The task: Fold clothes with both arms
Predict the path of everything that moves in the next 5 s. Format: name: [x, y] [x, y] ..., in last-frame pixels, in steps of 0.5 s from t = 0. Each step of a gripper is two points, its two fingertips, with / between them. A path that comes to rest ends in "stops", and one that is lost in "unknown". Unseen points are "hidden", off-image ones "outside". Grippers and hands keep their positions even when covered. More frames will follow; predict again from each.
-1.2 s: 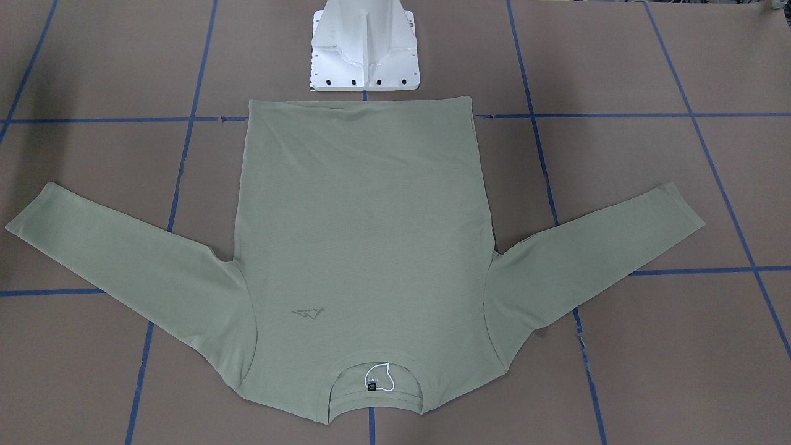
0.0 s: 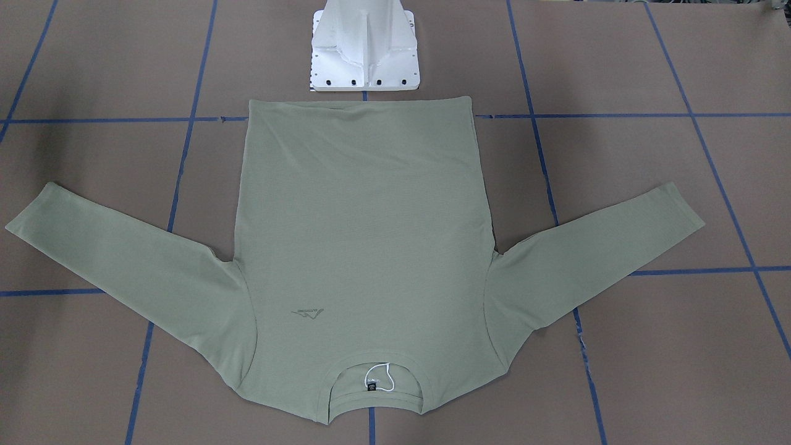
robot's right gripper: outside [30, 226]/outside [42, 231]/[4, 235] [36, 225]/outside [36, 227]/[1, 228] [35, 228]/[6, 229] [30, 229]/[19, 230] [27, 228]/[25, 228] [22, 211]/[21, 211] [37, 190]/[35, 190] [98, 194]/[96, 193]

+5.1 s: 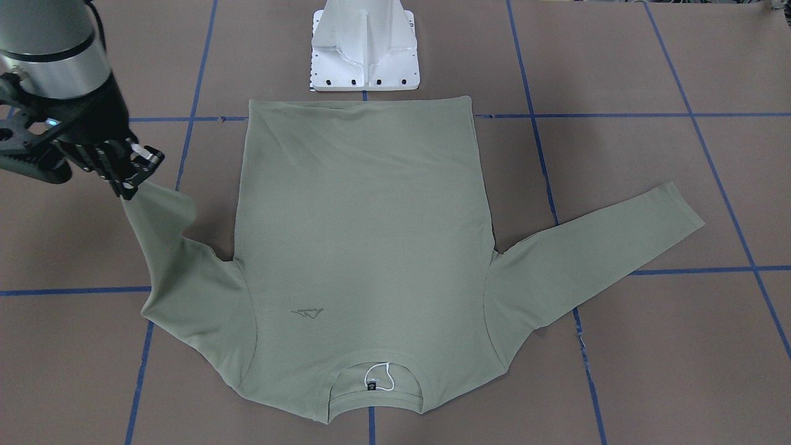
green long-sleeved shirt: [376, 262] [381, 262] [387, 262] stops
robot's left gripper: outside outside outside outside outside outside outside outside outside/[747, 187] [755, 208]/[717, 203] [733, 223]/[700, 219]
robot's right gripper: [127, 196]/[125, 195] [297, 220]/[294, 219] [412, 238]/[410, 237] [433, 239]/[430, 238] [447, 252]/[444, 251] [468, 268]/[448, 264] [478, 280]/[423, 268] [385, 283]/[326, 277] [188, 276]/[121, 285] [70, 233]/[3, 246] [38, 199]/outside

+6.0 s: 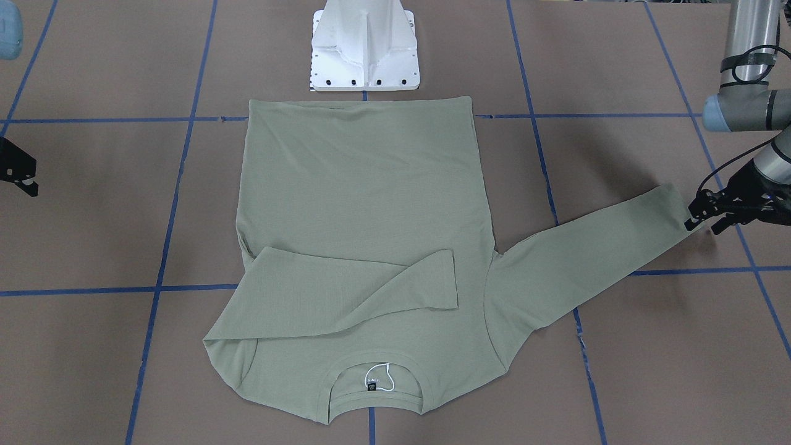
green long-sleeved shirt: [393, 262] [393, 262] [393, 262] [393, 262] [393, 262] [390, 262] [383, 263] [373, 263] [368, 263] stops
robot's left gripper: [712, 233]/[687, 229] [711, 231]/[686, 227] [708, 230]/[687, 227] [699, 230]/[693, 229] [686, 218]/[685, 217] [659, 201]/[658, 201] [593, 204]/[591, 204] [464, 217]/[463, 217] [324, 240]/[323, 240] [295, 250]/[293, 250] [282, 256]/[280, 257]
robot's right gripper: [35, 193]/outside [35, 193]/outside [35, 193]/outside [35, 194]/outside [35, 194]/outside [4, 189]/outside outside outside stops

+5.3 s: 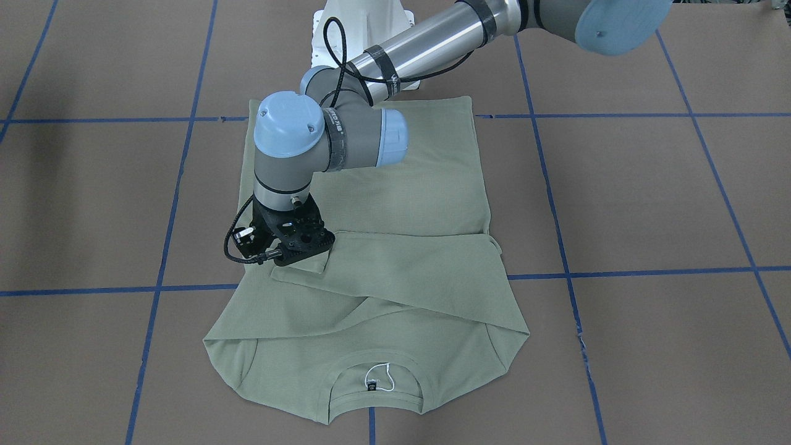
robot's left gripper: [284, 253]/[262, 260] [297, 225]/[247, 230] [361, 220]/[311, 218] [447, 226]/[399, 215] [516, 236]/[469, 217] [549, 242]/[503, 220] stops
robot's right gripper: outside outside outside [151, 213]/[93, 214] [280, 245]/[229, 239] [333, 262]/[290, 250] [332, 269]/[307, 260] [333, 268]/[314, 261] [324, 261]/[321, 260] [300, 248]/[298, 247] [302, 242]/[287, 237]

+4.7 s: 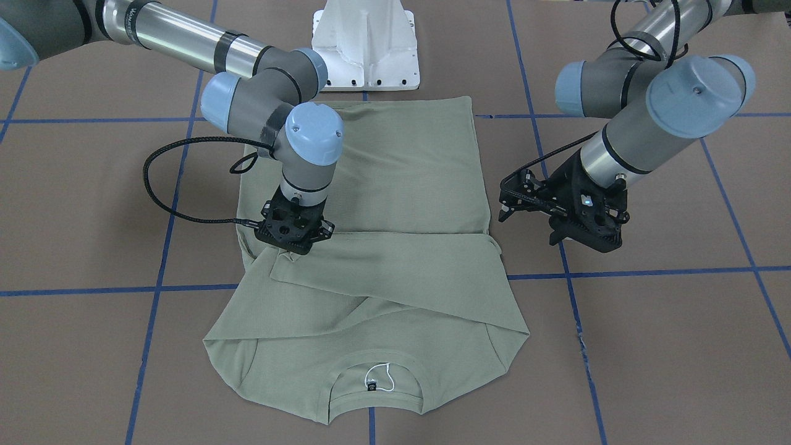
robot's left gripper: [548, 241]/[502, 219] [547, 241]/[502, 219] [545, 229]/[499, 206] [536, 181]/[492, 164] [525, 144]/[486, 132] [499, 124]/[466, 117] [480, 112]/[453, 110] [476, 109]/[452, 107] [468, 108]/[455, 107] [460, 105]/[459, 105] [453, 96]/[452, 96]
robot's right gripper: [296, 244]/[292, 243] [308, 238]/[284, 230] [306, 213]/[261, 205] [287, 158]/[241, 155] [276, 133]/[236, 133] [263, 124]/[227, 125] stops

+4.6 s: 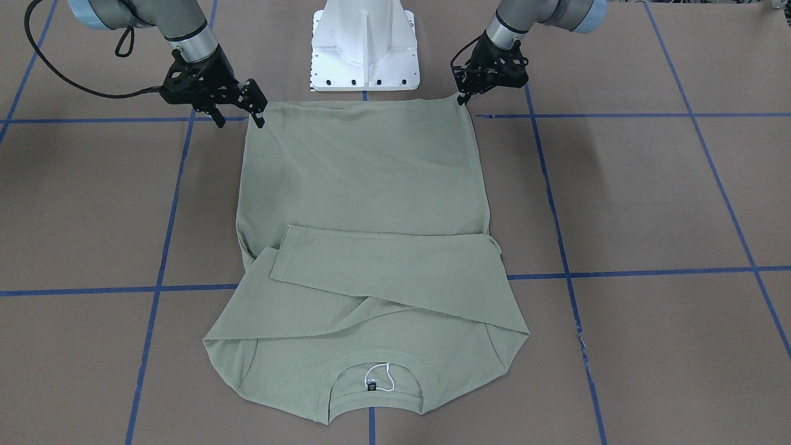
green long-sleeved shirt: [366, 263] [366, 262] [365, 261] [365, 261] [365, 261] [364, 253] [364, 225] [364, 197] [364, 185] [366, 224] [367, 234]
robot's left gripper: [460, 104]/[459, 104] [452, 94]/[451, 94] [449, 90]/[448, 89] [446, 86]/[445, 86] [444, 85]/[444, 85] [445, 84]/[444, 84] [445, 82]/[444, 82] [452, 18]/[451, 18] [457, 7]/[456, 6] [470, 116]/[469, 116] [504, 192]/[503, 192]
robot's right gripper: [261, 127]/[225, 127] [262, 127]/[228, 124] [268, 120]/[240, 117] [264, 115]/[240, 113] [261, 112]/[243, 111] [261, 110]/[248, 109] [253, 103]/[252, 103] [237, 48]/[236, 48] [233, 35]/[231, 34] [223, 114]/[221, 114] [233, 209]/[232, 209]

